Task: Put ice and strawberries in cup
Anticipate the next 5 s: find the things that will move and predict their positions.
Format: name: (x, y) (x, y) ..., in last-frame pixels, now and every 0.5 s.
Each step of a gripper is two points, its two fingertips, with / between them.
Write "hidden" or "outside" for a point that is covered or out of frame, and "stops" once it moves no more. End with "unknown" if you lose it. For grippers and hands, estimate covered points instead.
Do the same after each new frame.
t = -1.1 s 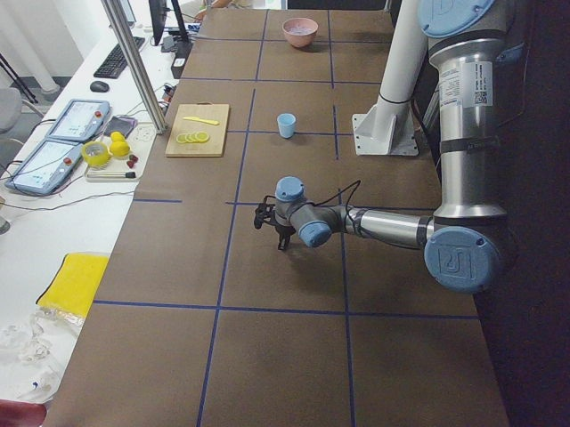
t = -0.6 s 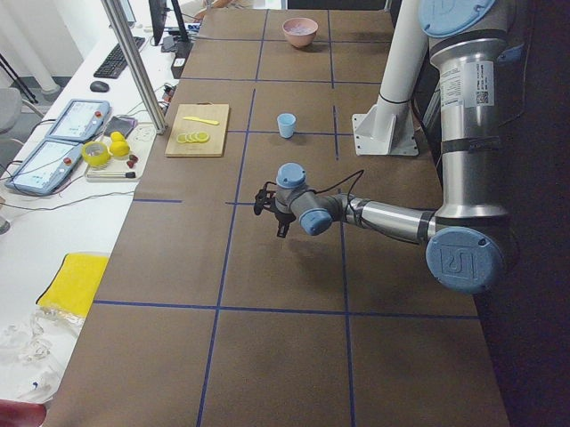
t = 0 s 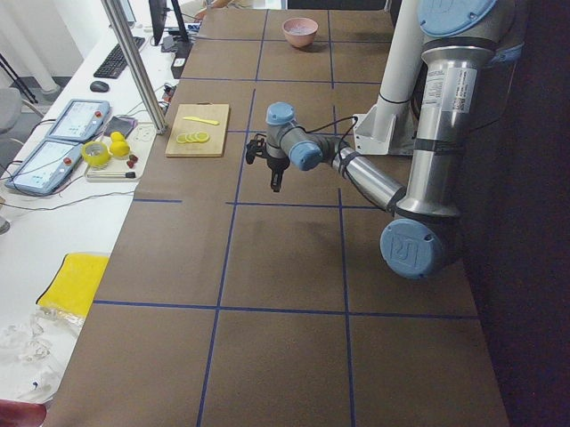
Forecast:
robot gripper: (275, 192)/(277, 190) (281, 156)/(283, 154) (286, 121)/(289, 120) (285, 117)/(289, 117) (284, 120)/(288, 119) (285, 127)/(288, 125) (267, 160)/(274, 151) (241, 202)/(255, 183) (235, 245)/(247, 229) (234, 288)/(243, 278) (233, 309)/(240, 302)

